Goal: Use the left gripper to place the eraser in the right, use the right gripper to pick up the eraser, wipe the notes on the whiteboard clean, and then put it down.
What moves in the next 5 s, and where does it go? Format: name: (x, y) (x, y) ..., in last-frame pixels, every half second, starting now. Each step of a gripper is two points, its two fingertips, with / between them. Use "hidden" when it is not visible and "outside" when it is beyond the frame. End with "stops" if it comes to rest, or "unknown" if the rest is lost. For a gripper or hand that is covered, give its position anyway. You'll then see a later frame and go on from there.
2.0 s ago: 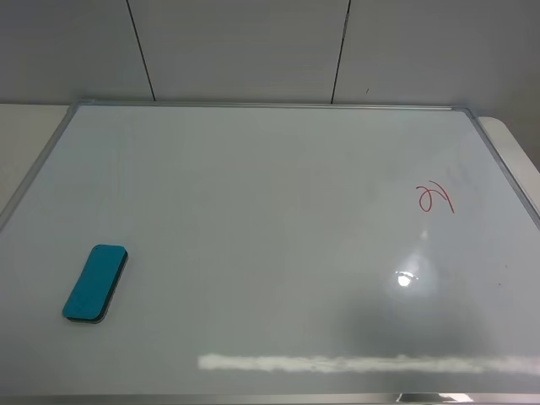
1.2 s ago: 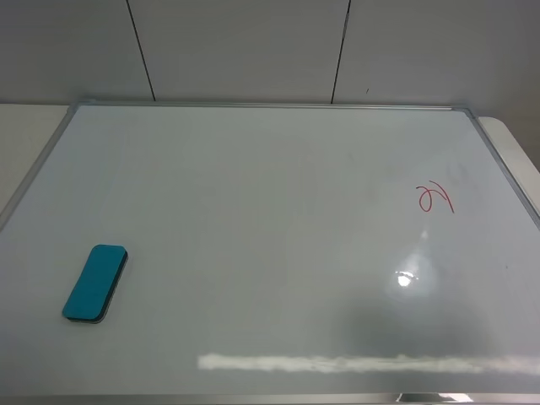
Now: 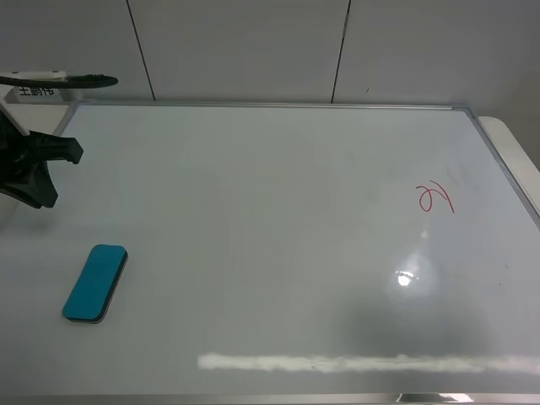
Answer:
teal whiteboard eraser: (95, 283) (95, 283) (95, 283) (96, 284) (127, 275) (201, 258) (285, 246) (369, 233) (392, 230) stops
left gripper: (52, 206)/(39, 208) (68, 253)/(58, 256) (76, 278)/(68, 280) (81, 284)/(73, 286) (115, 279)/(108, 282) (192, 262)/(185, 267) (279, 247)/(272, 252) (367, 232)/(359, 237) (372, 162)/(364, 164) (201, 103)/(193, 103) (34, 77)/(24, 78)

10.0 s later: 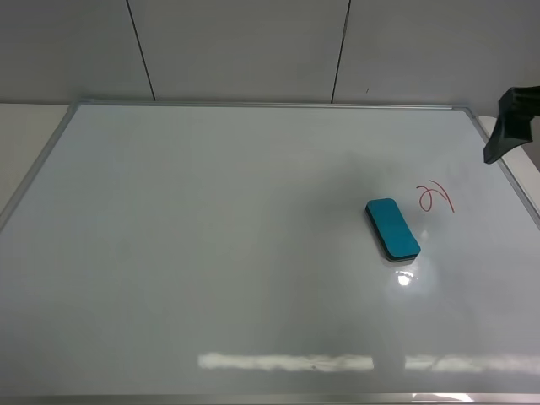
teal whiteboard eraser: (392, 230) (392, 230) (392, 230) (392, 230) (392, 230) (392, 230) (396, 233) (406, 226) (440, 206) (422, 201) (416, 196)
right gripper: (487, 163)/(538, 159) (397, 203)/(469, 197) (371, 215)/(436, 209) (355, 221)/(417, 213) (356, 230)/(420, 223) (361, 236)/(422, 225) (375, 235)/(408, 228) (385, 228)/(418, 224) (422, 205)/(455, 206) (404, 201)/(436, 202) (398, 195)/(429, 198)

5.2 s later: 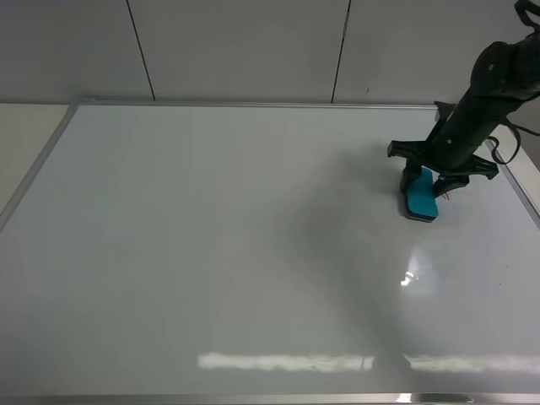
teal whiteboard eraser: (420, 193) (448, 186) (390, 175) (399, 165) (437, 200) (450, 231) (445, 233) stops
right gripper: (402, 191)/(434, 196) (431, 184)/(463, 190) (373, 175)/(403, 175) (381, 167)/(413, 164) (416, 202)/(452, 200) (418, 226)/(466, 225) (405, 212)/(470, 212) (492, 146)/(528, 148) outside outside outside

